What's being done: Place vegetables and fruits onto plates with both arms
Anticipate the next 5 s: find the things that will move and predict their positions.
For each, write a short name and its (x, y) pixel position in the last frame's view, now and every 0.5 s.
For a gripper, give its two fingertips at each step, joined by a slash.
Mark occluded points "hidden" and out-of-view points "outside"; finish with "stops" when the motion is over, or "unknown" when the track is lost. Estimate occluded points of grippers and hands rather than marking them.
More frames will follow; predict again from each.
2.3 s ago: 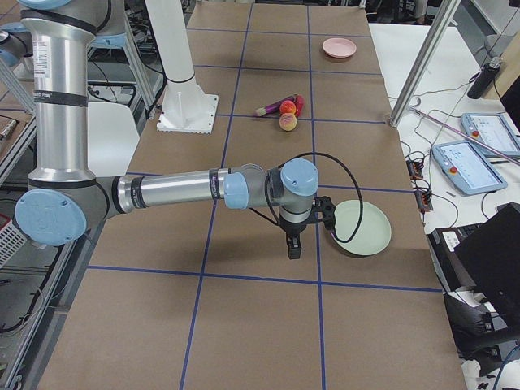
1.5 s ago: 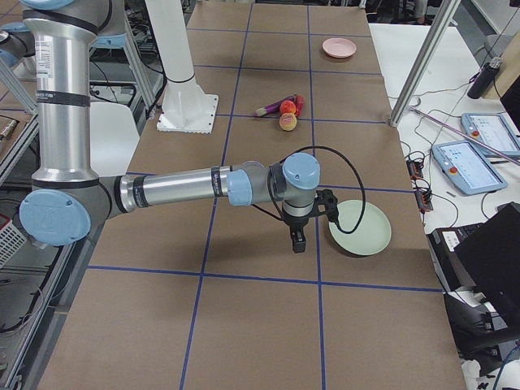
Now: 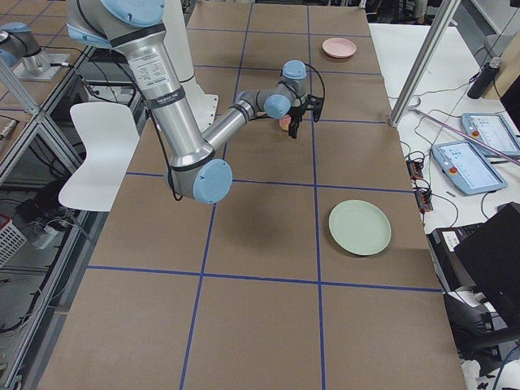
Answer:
yellow-pink peach: (288, 122) (288, 122) (288, 122) (288, 122) (288, 122) (288, 122) (288, 122) (289, 117) (302, 120) (320, 140) (336, 167)
robot's right gripper: (299, 122)/(295, 138) (303, 110)/(295, 124) (301, 113)/(293, 124) (298, 115)/(292, 125) (297, 116)/(290, 127) (293, 118)/(287, 129) (291, 116)/(285, 127) (290, 111)/(285, 122) (304, 113)/(301, 125) (320, 128)/(322, 141) (333, 158)/(342, 171)

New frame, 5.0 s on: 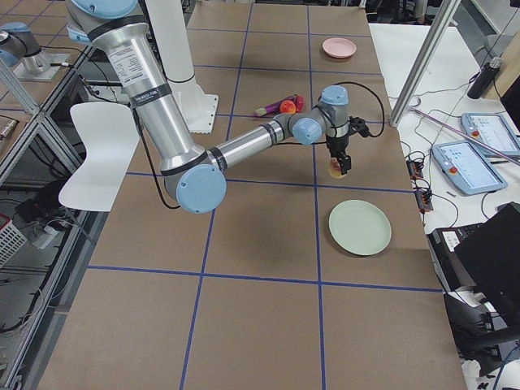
yellow-pink peach: (337, 168) (345, 196) (350, 216) (346, 219) (343, 222) (341, 224) (342, 222) stops
red pomegranate: (288, 109) (288, 109) (288, 109) (288, 109) (288, 109) (288, 109) (288, 109) (288, 109) (288, 109) (301, 116) (316, 124)
robot's right gripper: (334, 160)/(343, 173) (348, 194)/(361, 208) (347, 206)/(359, 221) (346, 180)/(354, 199) (332, 137)/(334, 155) (308, 105)/(306, 120) (291, 99)/(286, 111) (289, 97)/(284, 108) (290, 101)/(285, 112) (289, 102)/(285, 113) (299, 100)/(295, 110)

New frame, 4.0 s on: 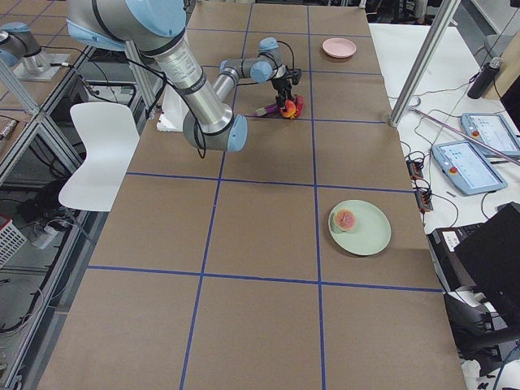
red pomegranate: (288, 109) (302, 117) (316, 125) (330, 132) (349, 165) (368, 197) (371, 214) (369, 220) stops
robot's left gripper: outside/(284, 3) outside/(284, 3) outside/(285, 4) outside/(285, 4) outside/(285, 4) outside/(285, 4) outside/(285, 4) outside/(285, 4) outside/(301, 2) (315, 11)/(312, 18) (311, 37)/(309, 45)
robot's right gripper: (290, 101)/(285, 112) (289, 102)/(285, 113) (300, 100)/(296, 110) (329, 125)/(329, 137) (358, 172)/(361, 186) (370, 198)/(374, 213) (371, 197)/(376, 215) (371, 193)/(377, 211) (367, 196)/(373, 218) (340, 213)/(345, 238) (312, 220)/(315, 246)

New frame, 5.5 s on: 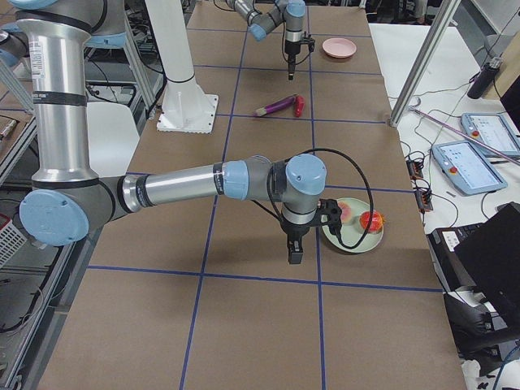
purple eggplant: (276, 106) (276, 106) (277, 102) (279, 92) (282, 81) (299, 68) (316, 55) (333, 42) (333, 46) stops
robot's left gripper: (289, 74)/(290, 81) (276, 95)/(282, 105) (275, 103)/(282, 112) (277, 106)/(281, 110) (285, 83)/(287, 88) (308, 59)/(307, 64) (329, 47)/(327, 51) (335, 45)/(333, 49) (336, 43)/(334, 49) (341, 38)/(337, 48) (331, 52)/(331, 60)

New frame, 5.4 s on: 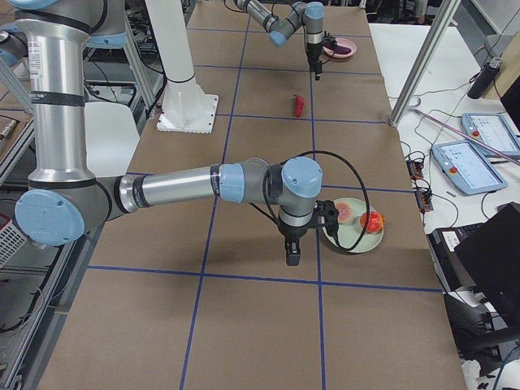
red chili pepper: (299, 106) (299, 106) (299, 106) (299, 106) (302, 101) (306, 93) (311, 86) (330, 59) (345, 39) (344, 41) (343, 43)
robot's left gripper: (313, 73)/(317, 80) (298, 87)/(310, 94) (296, 99)/(309, 106) (294, 101)/(308, 108) (292, 102)/(305, 109) (298, 102)/(304, 105) (309, 85)/(312, 88) (329, 59)/(330, 63) (344, 38)/(343, 42) (347, 33)/(345, 37) (342, 33)/(341, 37)

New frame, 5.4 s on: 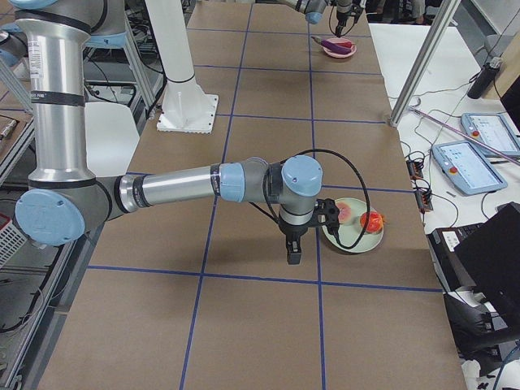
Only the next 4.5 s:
robot's left gripper: (343, 29)/(338, 39) (341, 24)/(336, 34) (326, 8)/(323, 16) outside/(296, 4) outside outside outside stops

